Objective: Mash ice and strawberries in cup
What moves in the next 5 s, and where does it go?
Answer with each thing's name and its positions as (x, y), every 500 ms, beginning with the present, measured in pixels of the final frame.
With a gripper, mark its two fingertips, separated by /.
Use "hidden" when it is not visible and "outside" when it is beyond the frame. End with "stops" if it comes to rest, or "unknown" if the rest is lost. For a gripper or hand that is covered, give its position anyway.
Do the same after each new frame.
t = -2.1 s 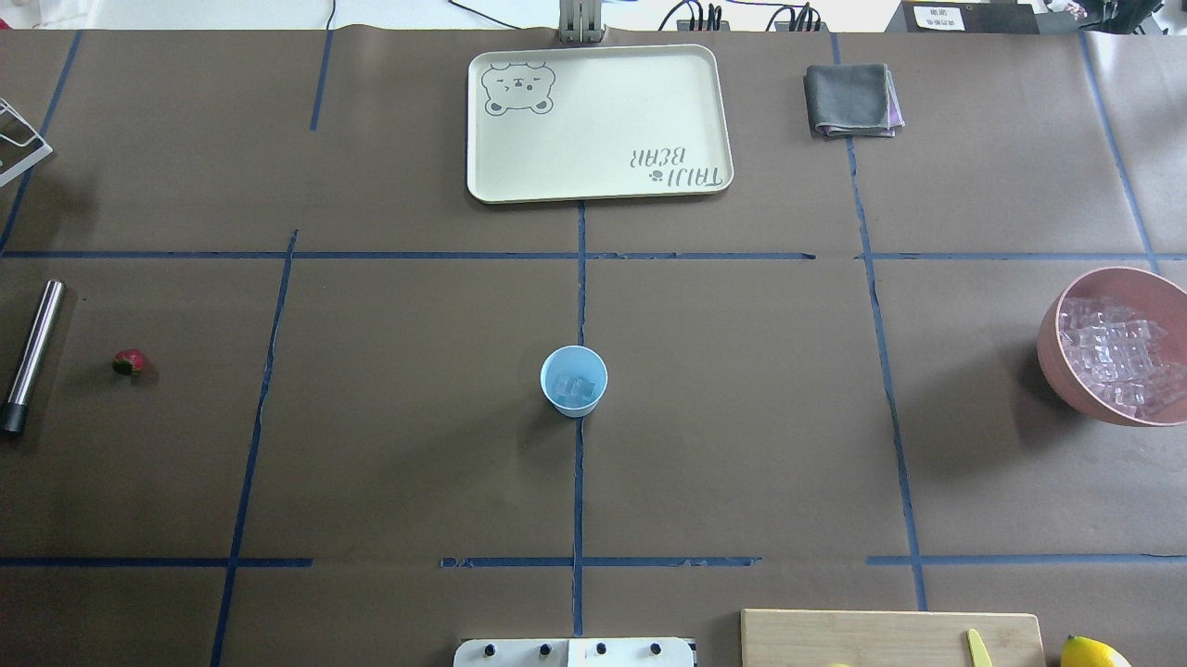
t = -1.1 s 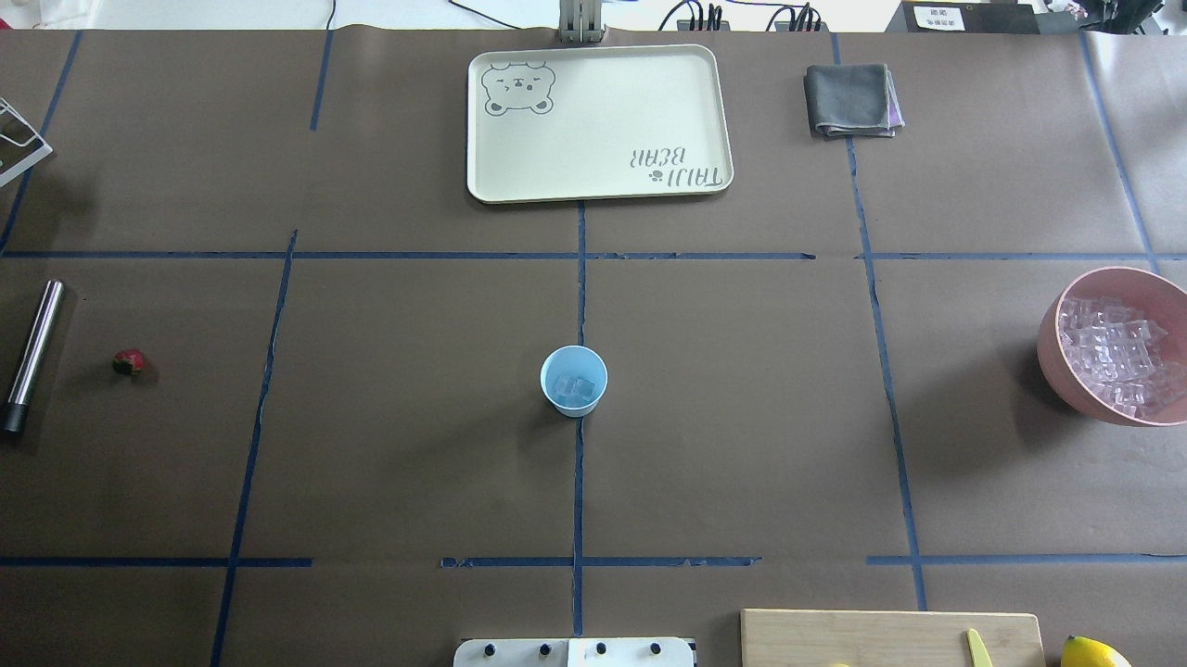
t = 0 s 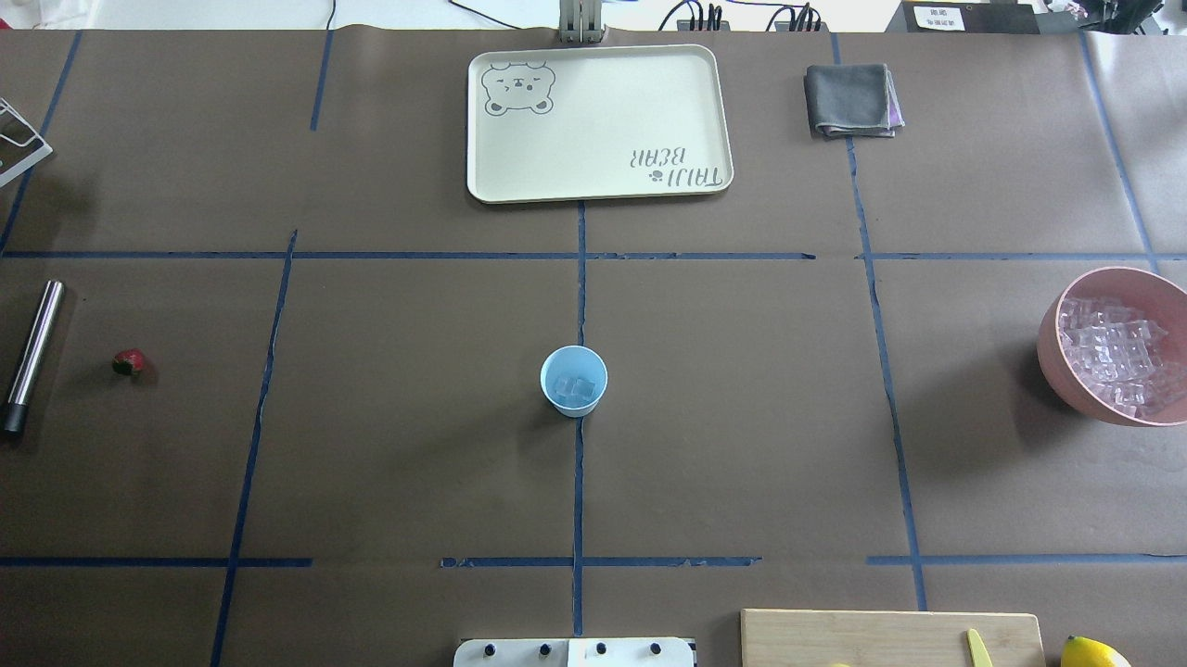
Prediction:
red strawberry: (130, 363) (130, 363) (130, 363) (130, 363) (130, 363) (130, 363) (130, 363) (145, 352) (213, 299) (363, 293) (463, 321)
robot's left gripper: outside (11, 301)/(77, 311) (67, 336)/(131, 346) (92, 356)/(157, 366) (101, 356)/(164, 366) (107, 353)/(170, 363) (131, 357)/(158, 361) (146, 347)/(168, 351) (219, 290)/(240, 294) (359, 280)/(383, 281) (489, 332)/(516, 331)

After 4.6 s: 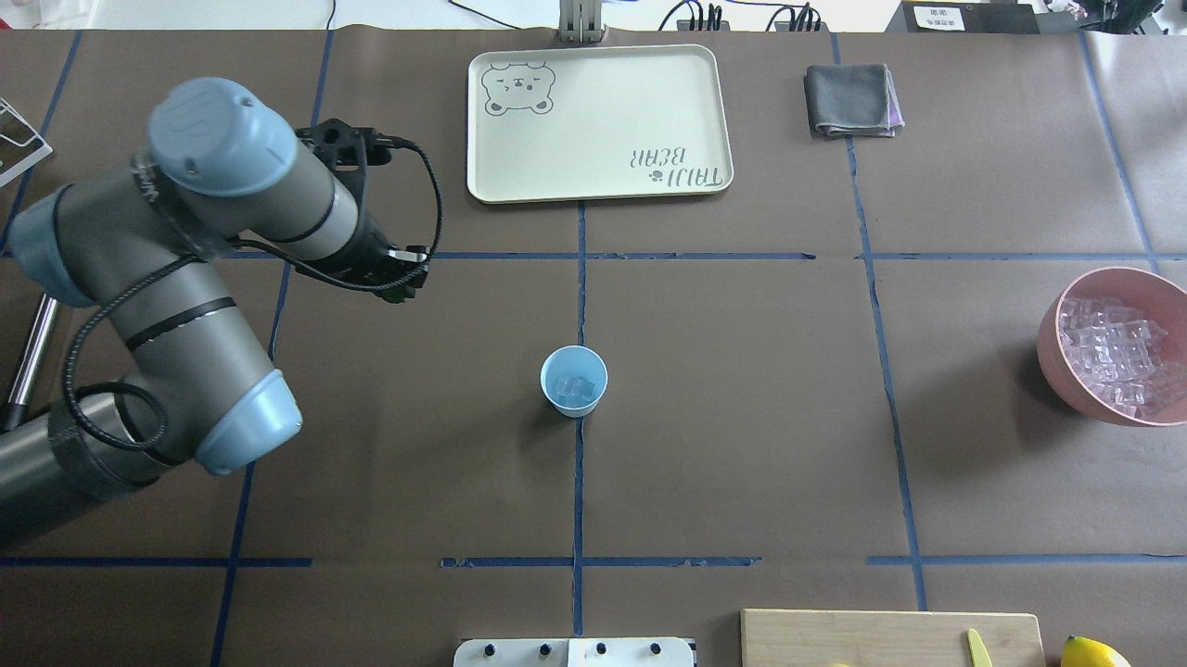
red strawberry: (395, 293) (480, 329) (548, 366) hidden (579, 378) stops
robot's left gripper: (390, 289)/(415, 289) (508, 347)/(535, 345) (561, 376)/(587, 374) (542, 376)/(610, 370) (490, 356)/(565, 354) (297, 268)/(373, 283) (27, 202)/(102, 217) outside outside outside/(35, 291) (1, 312)/(65, 316)

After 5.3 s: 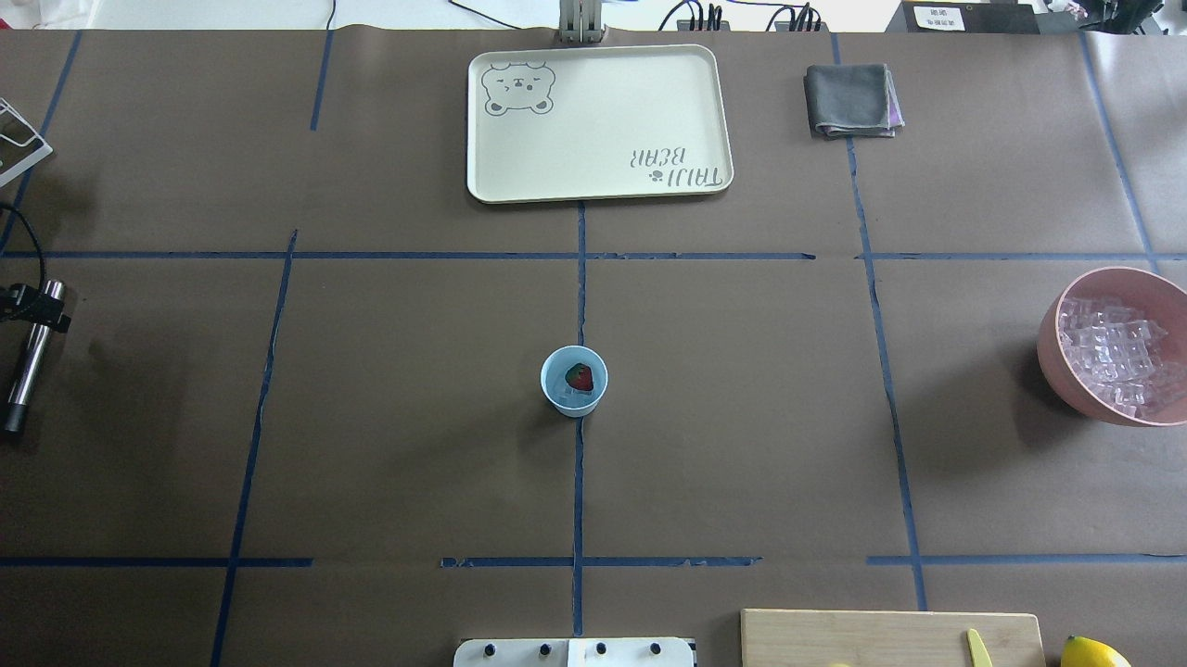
steel muddler with black tip: (33, 356) (33, 356) (35, 354) (73, 311) (111, 269) (150, 227) (268, 173) (443, 200) (562, 226) (596, 232) (597, 274)
robot's left gripper: (9, 319)/(72, 324) (12, 323)/(75, 328) (28, 328)/(75, 331) (52, 326)/(71, 328) (87, 283)/(104, 287) (169, 197)/(184, 204) (282, 127)/(295, 136) (471, 171)/(481, 185) (599, 196)/(608, 215) (612, 194)/(620, 219) (621, 254)/(627, 280)

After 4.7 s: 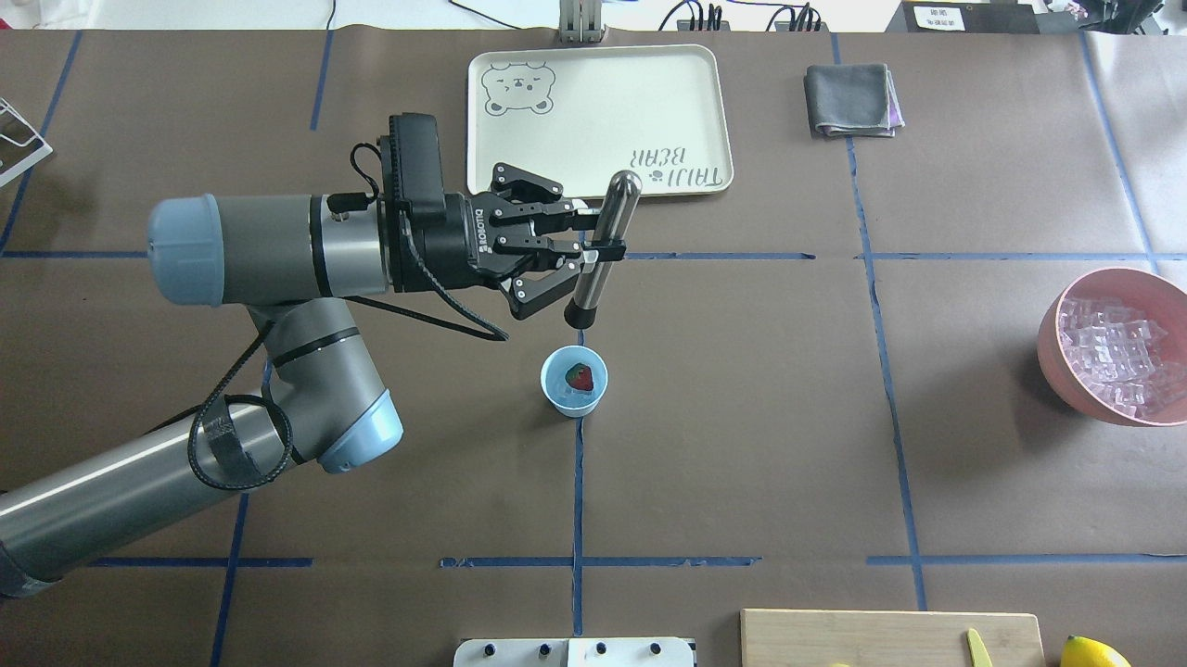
steel muddler with black tip: (603, 250) (591, 297) (593, 337) (591, 353) (584, 330) (568, 258) (553, 186) (512, 174) (403, 179) (240, 193) (114, 219)
robot's left gripper: (620, 222)/(627, 248) (608, 271)/(612, 297) (606, 321)/(611, 345) (605, 335)/(610, 359) (601, 321)/(607, 345) (586, 229)/(593, 252) (575, 154)/(584, 178) (528, 141)/(539, 164) (419, 143)/(433, 163) (269, 161)/(287, 177) (133, 186)/(157, 193)

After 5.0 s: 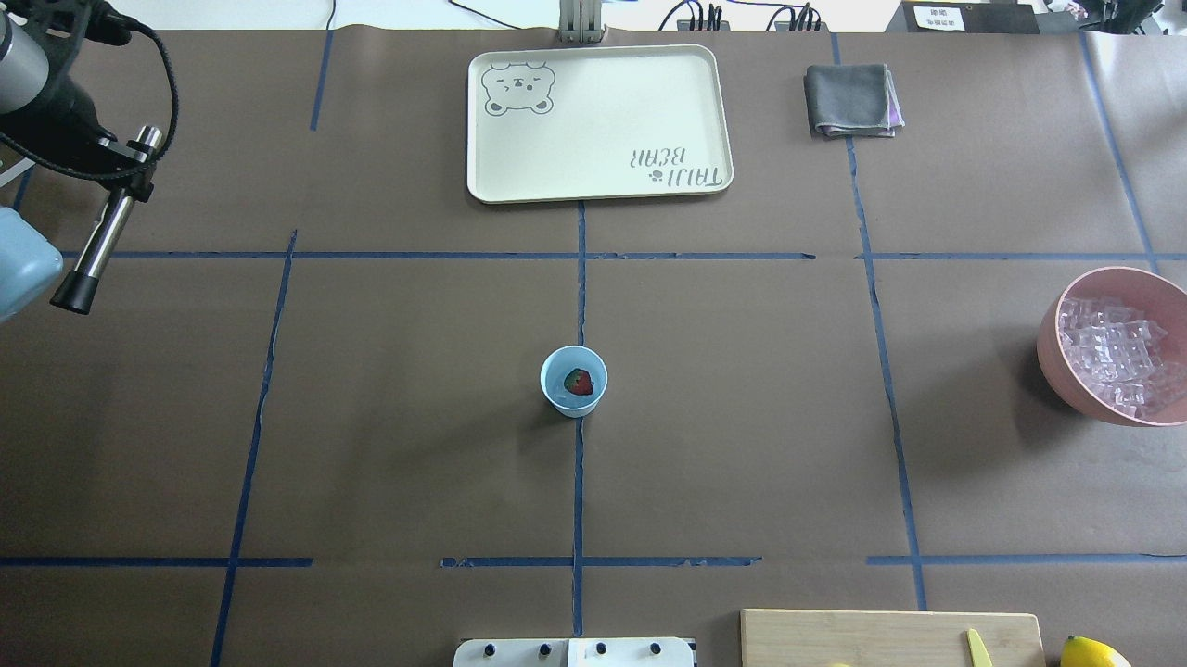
steel muddler with black tip: (109, 221) (31, 290) (3, 327) (1, 343) (7, 350) stops
robot's left gripper: (129, 188)/(153, 195) (44, 256)/(68, 258) (18, 295)/(39, 298) (10, 314)/(30, 317) (2, 315)/(41, 319) outside/(51, 308) outside outside outside outside outside

